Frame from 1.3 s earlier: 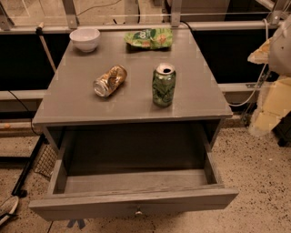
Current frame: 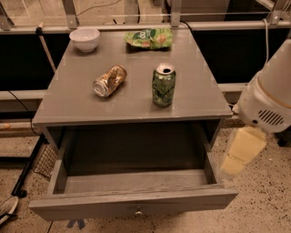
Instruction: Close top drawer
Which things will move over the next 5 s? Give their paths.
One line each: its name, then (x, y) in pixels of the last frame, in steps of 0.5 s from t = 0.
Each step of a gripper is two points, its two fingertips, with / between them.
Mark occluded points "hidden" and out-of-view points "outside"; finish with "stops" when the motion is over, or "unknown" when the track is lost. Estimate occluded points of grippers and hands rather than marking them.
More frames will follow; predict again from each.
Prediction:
robot gripper with yellow fingers: (224, 176)/(232, 111) (215, 196)/(220, 171) (208, 206)/(212, 197) (202, 213)/(204, 207) (193, 223)/(195, 217) (187, 231)/(188, 225) (192, 229)/(191, 223) (200, 224)/(196, 217) (201, 222)/(198, 215) (200, 221)/(197, 214) (198, 214)/(194, 208)

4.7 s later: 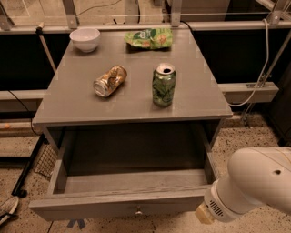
gray wooden top drawer: (135, 171) (135, 169) (135, 165) (134, 160) (134, 153) (134, 150) (134, 148) (134, 144) (133, 140) stops
robot gripper with yellow fingers: (200, 221)/(197, 214) (197, 211)/(194, 205) (196, 205)/(192, 199) (193, 197)/(190, 191) (188, 185)/(185, 180) (185, 178)/(182, 173) (183, 173)/(180, 168) (184, 167)/(181, 161) (187, 158)/(184, 153) (189, 154)/(186, 149) (191, 157)/(189, 152)

